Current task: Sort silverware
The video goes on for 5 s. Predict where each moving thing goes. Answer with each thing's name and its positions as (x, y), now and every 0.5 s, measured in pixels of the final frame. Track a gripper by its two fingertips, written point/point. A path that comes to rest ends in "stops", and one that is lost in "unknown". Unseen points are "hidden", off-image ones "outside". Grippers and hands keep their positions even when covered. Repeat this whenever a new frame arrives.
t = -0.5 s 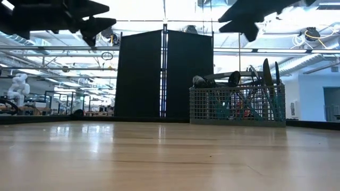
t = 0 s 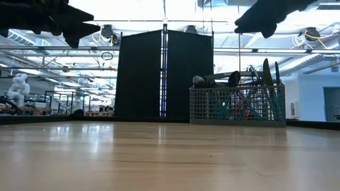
robot's left gripper: (99, 28)/(94, 18) (99, 29)/(94, 20) (100, 40)/(95, 31) (96, 40)/(91, 31) (97, 44)/(93, 34) (97, 50)/(94, 41) stops
robot's right gripper: (234, 24)/(234, 30) (242, 44)/(240, 50) (247, 60)/(247, 66) (254, 74)/(254, 78) (257, 72)/(256, 76) stops

